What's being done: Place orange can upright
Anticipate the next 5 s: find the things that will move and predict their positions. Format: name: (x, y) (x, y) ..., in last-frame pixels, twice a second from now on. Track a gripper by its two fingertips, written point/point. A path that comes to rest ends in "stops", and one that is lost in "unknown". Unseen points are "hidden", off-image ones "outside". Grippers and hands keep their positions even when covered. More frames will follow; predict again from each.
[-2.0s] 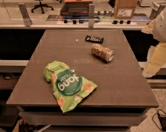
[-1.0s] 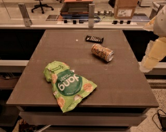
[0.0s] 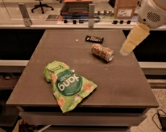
robot gripper: (124, 53)/(140, 22) (115, 49)/(133, 20) (107, 48)/(125, 22) (100, 50)/(117, 26) (95, 53)/(112, 30) (93, 55)/(109, 34) (92, 57)/(109, 38) (92, 57)/(110, 40) (92, 56)/(110, 41) (92, 56)/(110, 42) (91, 57)/(109, 44)

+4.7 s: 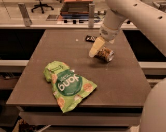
orange can: (103, 53) (103, 53) (101, 53) (100, 54) (101, 53) (101, 53) (101, 54) (104, 55) (108, 54) (114, 53) (123, 48)
robot gripper: (91, 55)/(110, 42) (90, 58)/(109, 44) (91, 59)/(107, 48) (93, 60)/(104, 50) (94, 59)/(104, 50) (95, 59)/(104, 50) (95, 59)/(105, 50) (98, 59)/(107, 51) (101, 59)/(109, 51) (106, 57)/(113, 49) (114, 51)/(120, 44)

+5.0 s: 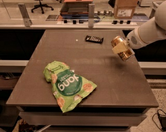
orange can: (123, 48) (126, 43) (125, 39) (123, 36) (120, 32) (116, 31) (112, 31) (107, 34) (103, 38) (102, 42) (101, 45)
robot gripper: (114, 51)/(120, 44) (117, 46)/(122, 39) (116, 41)/(121, 35) (114, 38)/(119, 31) (111, 34)/(117, 27) (107, 34)/(114, 26) (103, 33)/(110, 26) (99, 36)/(106, 29) (95, 40)/(102, 34) (95, 43)/(102, 37) (94, 46)/(101, 41)

